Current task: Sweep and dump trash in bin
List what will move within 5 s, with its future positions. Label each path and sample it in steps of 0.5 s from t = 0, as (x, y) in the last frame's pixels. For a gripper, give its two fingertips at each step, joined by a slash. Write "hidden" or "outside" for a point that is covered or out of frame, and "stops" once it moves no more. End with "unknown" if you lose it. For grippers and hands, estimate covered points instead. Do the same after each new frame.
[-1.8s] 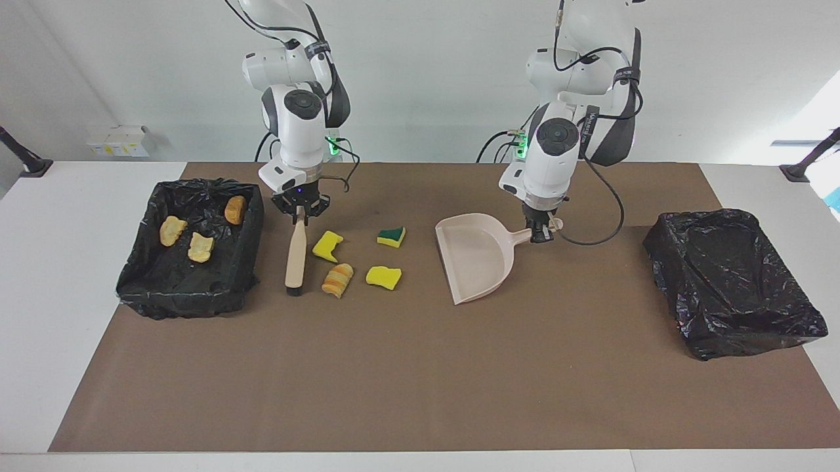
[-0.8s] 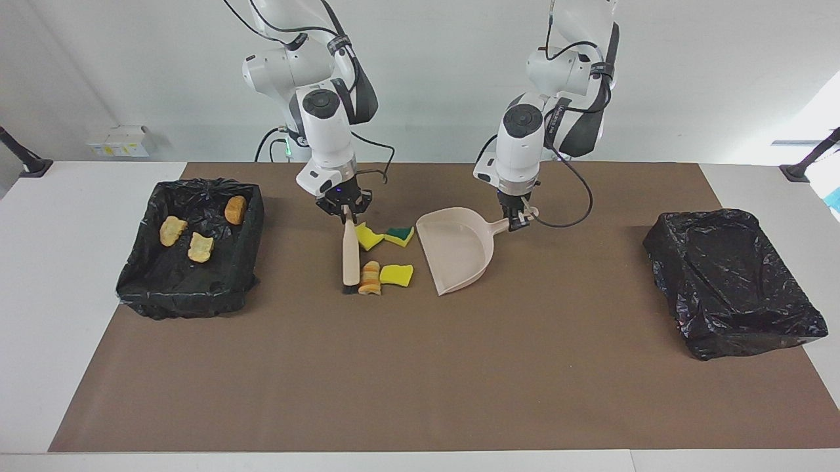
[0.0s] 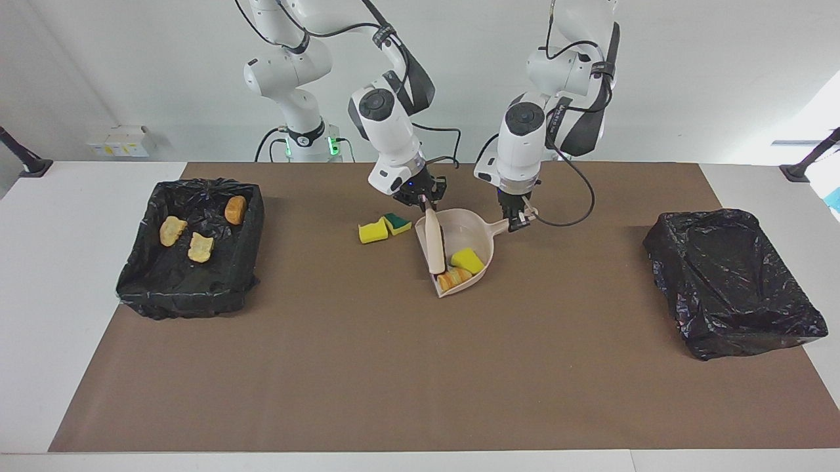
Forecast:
beige hand brush: (433, 237) (407, 214) (360, 203) (355, 194) (378, 199) (411, 210) (430, 205) (418, 182) (407, 178) (403, 185) (420, 191)
beige dustpan: (458, 246) (475, 248) (473, 228) (463, 224) (454, 231) (455, 239) (463, 246) (473, 251) (480, 253) (484, 245) (476, 241)
notched yellow sponge piece: (373, 232) (373, 232) (369, 230) (371, 228) (390, 235) (428, 239) (451, 237) (430, 233) (409, 228) (411, 245) (398, 264)
green and yellow sponge piece: (396, 223) (396, 223) (396, 223) (396, 223) (402, 224) (432, 226) (460, 229) (466, 233) (472, 235) (480, 227) (474, 223)
yellow sponge piece: (466, 261) (485, 262) (478, 242) (469, 238) (461, 243) (467, 246) (479, 250) (488, 254) (496, 257) (498, 250) (490, 246)
striped croissant piece: (454, 278) (471, 277) (461, 256) (452, 252) (446, 257) (450, 265) (460, 274) (475, 281) (487, 285) (482, 274) (475, 270)
robot's left gripper: (507, 222)/(511, 230) (531, 225)/(535, 235) (524, 209)/(527, 219) (511, 205)/(513, 214) (503, 211)/(506, 219) (499, 212)/(503, 221) (516, 220)/(521, 228) (520, 221)/(526, 230) (531, 224)/(537, 233) (537, 222)/(542, 231) (529, 219)/(533, 229)
robot's right gripper: (424, 211)/(433, 209) (400, 182)/(409, 181) (355, 179)/(364, 180) (360, 161)/(368, 162) (375, 170)/(383, 171) (420, 187)/(428, 187) (427, 179)/(436, 178) (415, 152)/(424, 152) (403, 148)/(412, 149) (399, 156)/(409, 157) (414, 163)/(424, 163)

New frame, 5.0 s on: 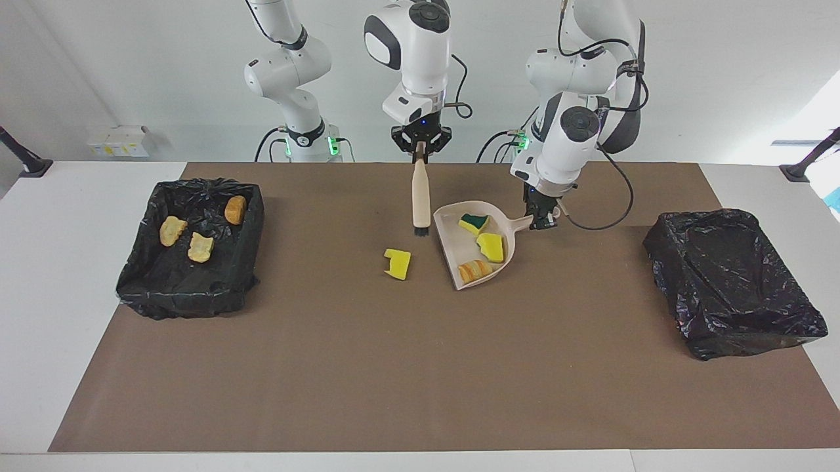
beige hand brush: (420, 191) (363, 234) (391, 237) (434, 223) (452, 208) (464, 192) (479, 174) (493, 157) (481, 127) (457, 122) (449, 152)
beige dustpan: (476, 241) (475, 244) (473, 246) (472, 247) (483, 253) (488, 257) (488, 258) (494, 252) (501, 248) (532, 245) (587, 239)
notched yellow sponge piece: (398, 264) (398, 264) (417, 257) (450, 249) (462, 242) (467, 231) (473, 220) (481, 211) (488, 206) (517, 201) (567, 193)
green and yellow sponge piece: (474, 223) (471, 226) (468, 229) (472, 229) (480, 236) (484, 239) (484, 239) (490, 233) (497, 229) (526, 226) (577, 219)
yellow sponge piece: (490, 246) (489, 248) (486, 251) (489, 253) (501, 257) (507, 260) (506, 259) (512, 254) (520, 249) (553, 245) (609, 239)
striped croissant piece: (475, 270) (475, 273) (473, 275) (473, 276) (486, 283) (494, 288) (495, 288) (501, 283) (510, 280) (544, 279) (604, 275)
robot's left gripper: (529, 219)/(533, 229) (526, 220)/(532, 229) (524, 222)/(529, 231) (523, 221)/(528, 230) (530, 223)/(536, 232) (537, 225)/(543, 234) (535, 225)/(542, 234) (538, 216)/(545, 225) (551, 211)/(559, 221) (564, 207)/(572, 216) (634, 192)/(645, 202)
robot's right gripper: (414, 163)/(424, 163) (357, 202)/(367, 202) (377, 211)/(386, 209) (425, 191)/(433, 187) (438, 179)/(446, 175) (452, 160)/(461, 157) (469, 144)/(478, 142) (487, 131)/(496, 129) (479, 96)/(488, 93) (433, 88)/(442, 87) (442, 126)/(451, 125)

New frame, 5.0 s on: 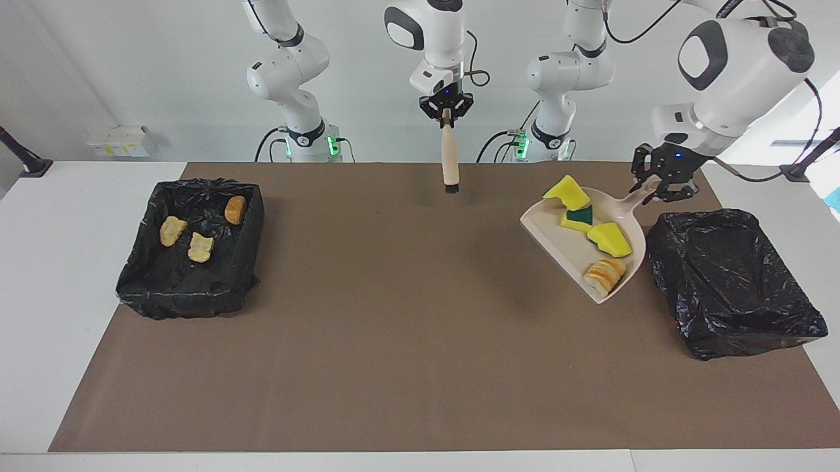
beige hand brush: (449, 152) (461, 175) (463, 182) (460, 196) stops
beige dustpan: (587, 239) (698, 236) (780, 232) (791, 237) (798, 234) (804, 226) (801, 215) (707, 224) (584, 246) (492, 278) (469, 291)
notched yellow sponge piece: (567, 193) (670, 192) (735, 210) (731, 228) (719, 243) (707, 255) stops
green and yellow sponge piece: (577, 219) (683, 217) (759, 222) (760, 228) (739, 232) (723, 238) stops
yellow sponge piece: (609, 239) (720, 234) (801, 232) (803, 243) (769, 262) (738, 272) (732, 277) stops
striped croissant piece: (604, 275) (720, 271) (803, 266) (791, 283) (773, 298) stops
robot's left gripper: (634, 192)/(645, 202) (748, 183)/(761, 191) (821, 172)/(836, 179) outside outside outside outside (757, 150)/(776, 156) (585, 178)/(600, 181) (494, 218)/(507, 220) (457, 241)/(469, 242)
robot's right gripper: (442, 126)/(451, 125) (456, 153)/(464, 153) (457, 160)/(465, 160) (455, 176)/(465, 176) (437, 170)/(471, 172) (391, 183)/(430, 180) (317, 203)/(358, 192) (256, 212)/(300, 199) (197, 216)/(245, 210) (168, 191)/(215, 190) (178, 183)/(224, 182)

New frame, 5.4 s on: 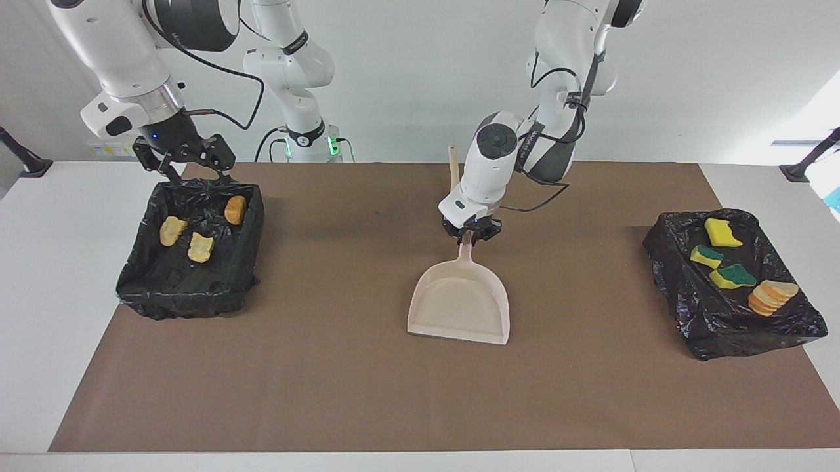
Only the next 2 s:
robot's left gripper: (460, 243)/(471, 244) (466, 240)/(489, 242) (546, 228)/(586, 233) (606, 193)/(649, 201) (627, 136)/(675, 143)

